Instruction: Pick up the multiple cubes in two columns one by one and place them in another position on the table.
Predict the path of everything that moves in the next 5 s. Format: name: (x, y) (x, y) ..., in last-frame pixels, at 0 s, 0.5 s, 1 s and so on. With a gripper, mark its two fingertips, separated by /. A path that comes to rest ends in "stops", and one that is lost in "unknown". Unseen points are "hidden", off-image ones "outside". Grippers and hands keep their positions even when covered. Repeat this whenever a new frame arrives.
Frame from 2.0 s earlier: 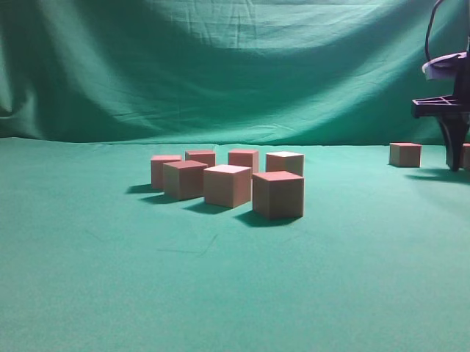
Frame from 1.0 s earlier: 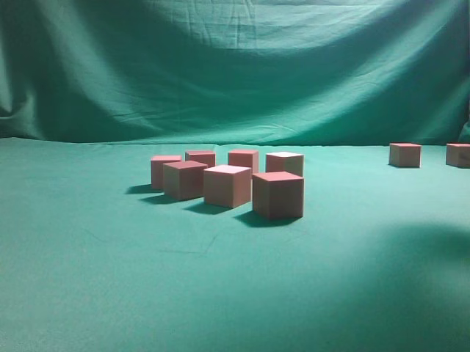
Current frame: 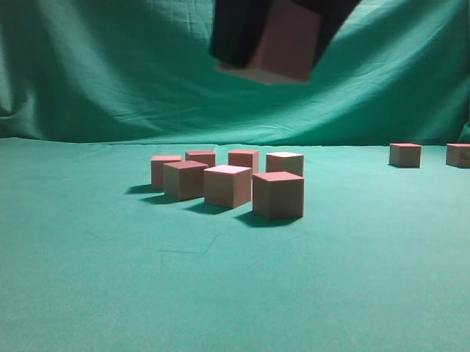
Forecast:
pink cube: (269, 45) (277, 120) (282, 194) (278, 210) stops
black robot gripper: (229, 63)/(305, 65) (249, 146)/(301, 131) (259, 219)/(302, 195) (257, 235)/(298, 210) (257, 238)/(297, 213) (256, 238)/(297, 213) (253, 240)/(298, 214) outside outside outside (398, 88)/(456, 85)

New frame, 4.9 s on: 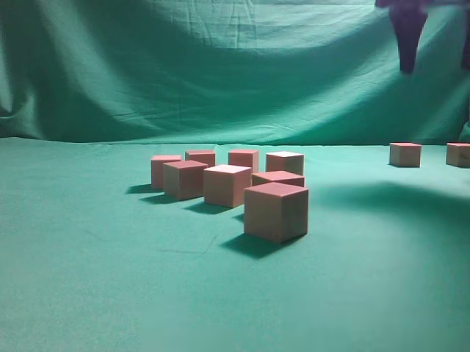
pink cube: (405, 155) (403, 155) (398, 155) (395, 155) hidden hidden hidden (201, 72) (178, 171) (180, 207) (184, 221)
black robot gripper: (407, 72)/(467, 69) (380, 127)/(429, 124) (379, 150)/(415, 147) (379, 164)/(407, 160) outside outside outside (169, 103)/(219, 84) (145, 204)/(190, 176) (150, 239)/(192, 210) (156, 253)/(196, 222)

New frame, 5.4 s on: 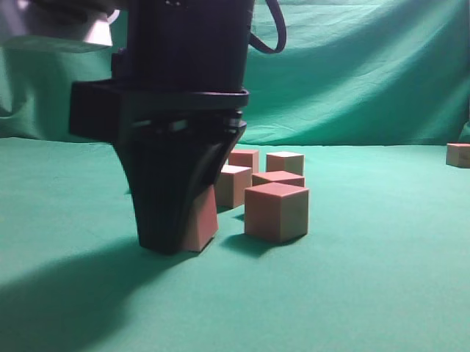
pink cube with dark smudge: (460, 155) (460, 155) (460, 155) (460, 155) (460, 155) (460, 155) (460, 155) (460, 155) (458, 155) (446, 114) hidden
black robot gripper: (160, 251)/(198, 220) (164, 250)/(201, 219) (162, 255)/(207, 215) (144, 182)/(206, 149) outside outside (438, 117)/(469, 116) (435, 142)/(469, 140) (439, 162)/(469, 160) (431, 122)/(459, 120) outside

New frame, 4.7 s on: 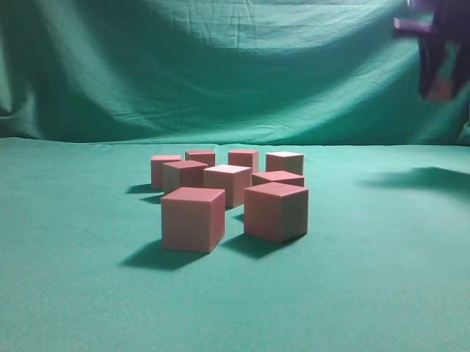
pink cube with dark smudge: (438, 89) hidden hidden (37, 62) (81, 108) (98, 165) (108, 199) (112, 208) (114, 212) stops
black robot gripper: (424, 97)/(453, 95) outside outside (0, 82)/(77, 90) (54, 131)/(117, 126) (72, 191)/(131, 176) (84, 225)/(141, 206) (88, 236)/(145, 214) (79, 243)/(155, 210) (61, 165)/(156, 139) outside

